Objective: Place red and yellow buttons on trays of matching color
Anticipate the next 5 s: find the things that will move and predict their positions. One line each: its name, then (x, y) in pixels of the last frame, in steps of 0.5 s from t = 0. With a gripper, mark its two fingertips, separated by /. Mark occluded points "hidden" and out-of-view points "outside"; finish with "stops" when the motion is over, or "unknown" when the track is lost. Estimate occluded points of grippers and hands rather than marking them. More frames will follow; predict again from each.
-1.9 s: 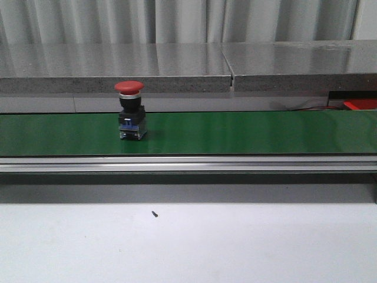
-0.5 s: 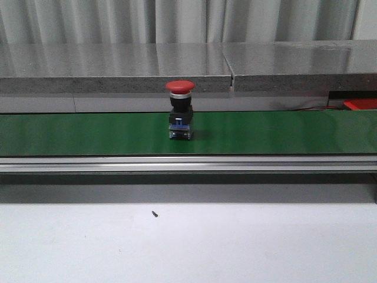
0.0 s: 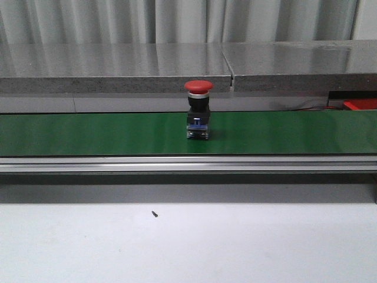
red mushroom push button: (199, 110) (214, 110) (229, 110) (245, 110) (263, 109) (280, 109) (297, 109) (315, 109) (354, 73) hidden hidden
robot's right gripper: outside outside outside outside (333, 40)/(376, 43) (279, 74)/(324, 77) (283, 87)/(331, 92) (302, 103)/(327, 106) (338, 69)/(364, 70) outside outside

